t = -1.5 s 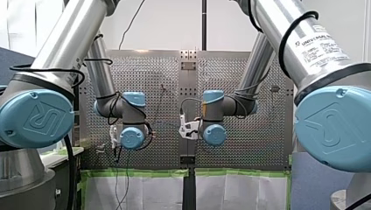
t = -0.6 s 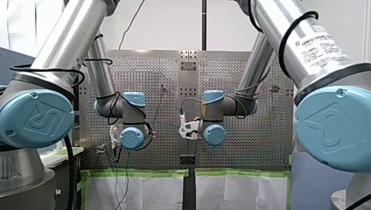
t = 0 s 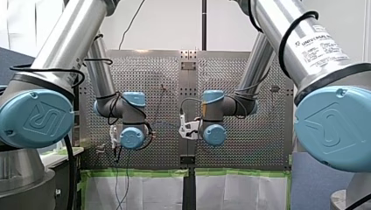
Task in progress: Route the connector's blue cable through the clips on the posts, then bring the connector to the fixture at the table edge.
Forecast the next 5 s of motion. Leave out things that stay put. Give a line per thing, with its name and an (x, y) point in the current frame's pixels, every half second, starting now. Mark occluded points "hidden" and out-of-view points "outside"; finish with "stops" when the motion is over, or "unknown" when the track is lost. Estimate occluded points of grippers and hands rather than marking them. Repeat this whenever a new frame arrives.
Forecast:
blue cable with connector: (139, 147) (139, 147) (139, 147) (138, 149) (137, 151) (137, 152) (137, 151) (137, 149) (137, 144) (138, 139) (139, 134)
robot's left gripper: (146, 128) (146, 128) (146, 128) (146, 128) (144, 129) (142, 133) (142, 133) (141, 133) (141, 122) (143, 104) (144, 99)
robot's right gripper: (199, 124) (199, 124) (199, 124) (199, 124) (198, 126) (198, 137) (201, 133) (202, 134) (200, 120) (205, 95) (209, 83)

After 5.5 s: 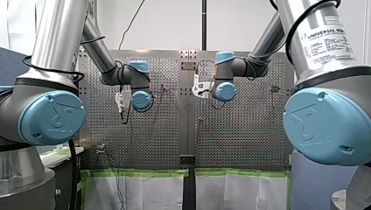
robot's left gripper: (144, 94) (144, 91) (144, 89) (144, 89) (145, 87) (147, 90) (145, 88) (148, 93) stops
robot's right gripper: (209, 89) (210, 85) (209, 89) (208, 86) (209, 87) (211, 88) (213, 89) (215, 87) (217, 89) stops

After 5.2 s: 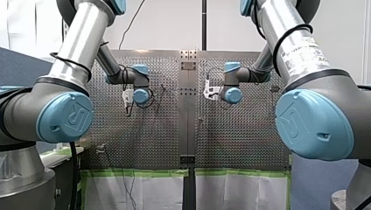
robot's left gripper: (148, 94) (145, 97) (149, 97) (147, 91) (151, 88) (157, 86) (157, 87) (157, 87) (156, 86) (155, 89) (160, 85)

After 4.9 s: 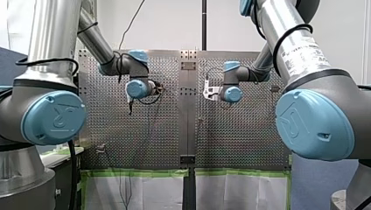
robot's left gripper: (158, 88) (166, 83) (172, 90) (168, 89) (170, 89) (171, 86) (172, 90) (170, 87) (169, 89) stops

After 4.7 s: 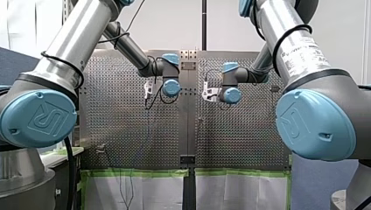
blue cable with connector: (148, 130) (148, 130) (147, 130) (146, 132) (146, 134) (146, 135) (149, 138) (149, 138) (150, 139) (151, 139) (153, 140)
robot's left gripper: (168, 91) (170, 89) (174, 88) (173, 93) (173, 99) (177, 107) (180, 112) (182, 117) (182, 119) (182, 119) (183, 124)
robot's right gripper: (215, 94) (215, 94) (215, 95) (218, 101) (219, 105) (220, 106) (221, 113) (224, 116) (226, 119) (228, 120) (232, 122)

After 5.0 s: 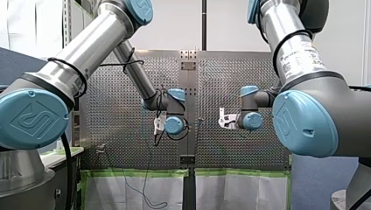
robot's left gripper: (183, 124) (183, 123) (184, 121) (184, 120) (185, 123) (184, 122) (183, 119) (182, 118) (180, 116) (180, 116) (181, 119)
robot's right gripper: (232, 122) (237, 122) (237, 121) stops

